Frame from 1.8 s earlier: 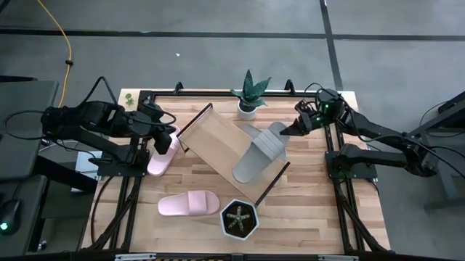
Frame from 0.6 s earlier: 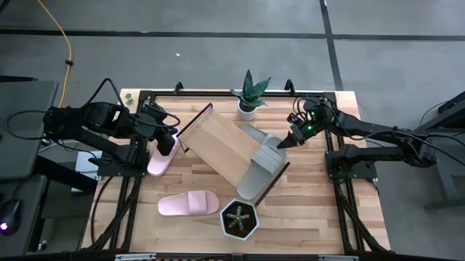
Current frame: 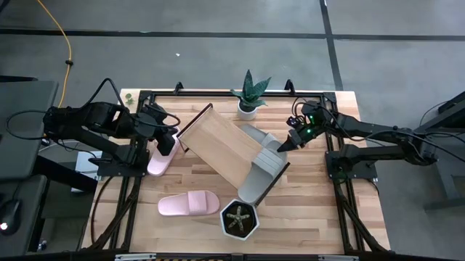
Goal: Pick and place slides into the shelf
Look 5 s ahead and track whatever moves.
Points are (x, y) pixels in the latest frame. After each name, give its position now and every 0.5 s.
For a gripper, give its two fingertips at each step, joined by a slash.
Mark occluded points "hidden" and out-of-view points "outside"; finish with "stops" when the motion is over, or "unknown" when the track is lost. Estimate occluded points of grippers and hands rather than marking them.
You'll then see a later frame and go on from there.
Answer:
robot's left gripper: (177, 131)/(177, 131) (177, 131)/(177, 131) (176, 131)/(176, 131) (176, 131)/(176, 131) (176, 131)/(176, 131) (176, 131)/(176, 131) (176, 131)/(176, 131) (176, 131)/(176, 131) (177, 130)/(177, 130) (177, 120)/(177, 120) (174, 111)/(174, 111)
robot's right gripper: (277, 152)/(278, 152) (278, 152)/(278, 152) (278, 152)/(279, 152) (277, 151)/(279, 152) (277, 150)/(279, 151) (276, 149)/(279, 150) (280, 134)/(283, 134) (281, 126)/(283, 123) (290, 99)/(294, 96) (296, 91)/(301, 89) (286, 99)/(291, 101)

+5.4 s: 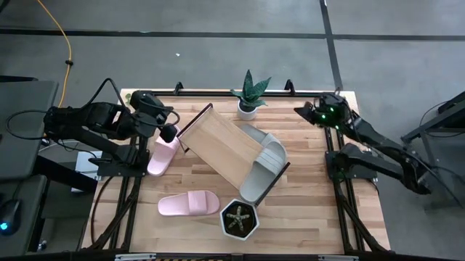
robot's left gripper: (173, 108)/(173, 108) (174, 110)/(174, 110) (175, 115)/(175, 115) (173, 116)/(173, 116) (173, 119)/(174, 119) (174, 119)/(174, 119) (173, 121)/(173, 121) stops
robot's right gripper: (294, 109)/(298, 114) (297, 121)/(299, 127) (293, 128)/(295, 134) (285, 133)/(288, 140) (284, 141)/(286, 148) (281, 144)/(284, 151) (278, 142)/(280, 149) (272, 140)/(274, 147) (273, 140)/(274, 144) (274, 140)/(274, 141) (273, 140)/(273, 140)

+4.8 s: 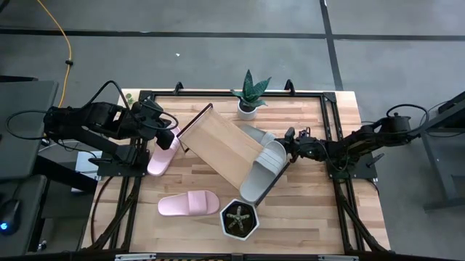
gray slide sandal: (263, 142) (264, 141) (271, 138) (283, 130) (296, 122) (308, 114) (304, 110) (301, 106) (289, 110) (273, 114) (258, 118)
robot's right gripper: (274, 140)/(274, 140) (274, 138)/(274, 138) (282, 135)/(282, 135) (291, 129)/(291, 129) (312, 118)/(312, 118) (320, 112)/(320, 112) (329, 105)/(329, 105) (318, 106)/(318, 106) (304, 110)/(304, 110) (289, 101)/(289, 101) (274, 106)/(274, 106)

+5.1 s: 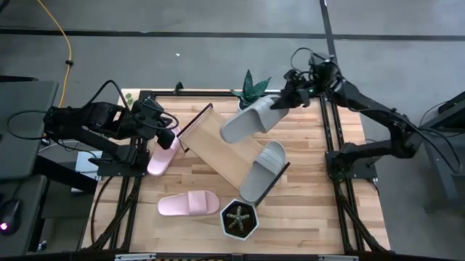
gray slide sandal: (255, 119) (244, 132) (241, 138) (240, 145) (237, 144) (240, 148) (242, 151) stops
robot's left gripper: (172, 121)/(172, 121) (172, 120)/(172, 121) (171, 121)/(171, 121) (171, 121)/(171, 121) (171, 121)/(171, 121) (171, 121)/(171, 121) (171, 121)/(171, 121) (171, 121)/(171, 121) (177, 120)/(177, 120) (196, 130)/(196, 130) (206, 133)/(206, 133)
robot's right gripper: (270, 108)/(270, 108) (256, 119)/(256, 119) (252, 124)/(252, 124) (250, 129)/(250, 129) (245, 128)/(245, 128) (245, 130)/(245, 130) (248, 134)/(248, 134) (249, 136)/(249, 136) stops

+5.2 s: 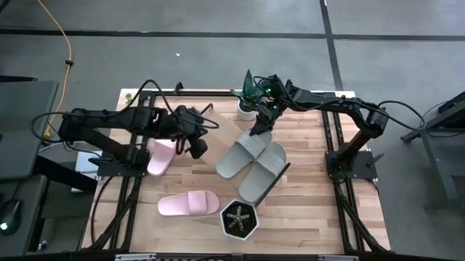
robot's left gripper: (207, 132)/(207, 132) (215, 128)/(215, 128) (228, 134)/(228, 134) (229, 134)/(229, 134) (229, 134)/(229, 134) (228, 135)/(228, 135) (227, 135)/(227, 136) (226, 136)/(226, 136) (226, 131)/(226, 131) (232, 118)/(232, 118) (243, 119)/(243, 119)
robot's right gripper: (250, 136)/(251, 137) (249, 135)/(249, 136) (250, 136)/(250, 137) (249, 134)/(250, 135) (252, 136)/(253, 136) (252, 135)/(253, 134) (254, 135)/(255, 134) (257, 128)/(257, 127) (257, 110)/(258, 107) (282, 95)/(284, 92) (291, 101)/(291, 100)

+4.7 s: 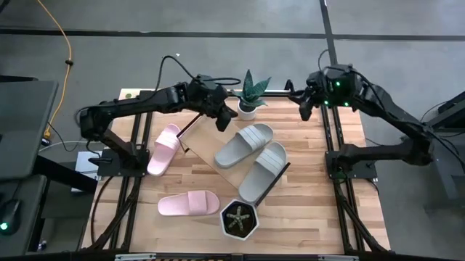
gray slide sandal: (243, 145) (243, 145) (243, 146) (244, 151) (246, 155) stops
robot's left gripper: (238, 116)/(238, 116) (243, 122)/(243, 122) (243, 130)/(243, 130) (241, 137)/(241, 137) (240, 141)/(240, 141) (236, 144)/(236, 144) (237, 132)/(237, 132) (245, 127)/(245, 127) (249, 129)/(249, 129) (250, 135)/(250, 135) (250, 137)/(250, 137)

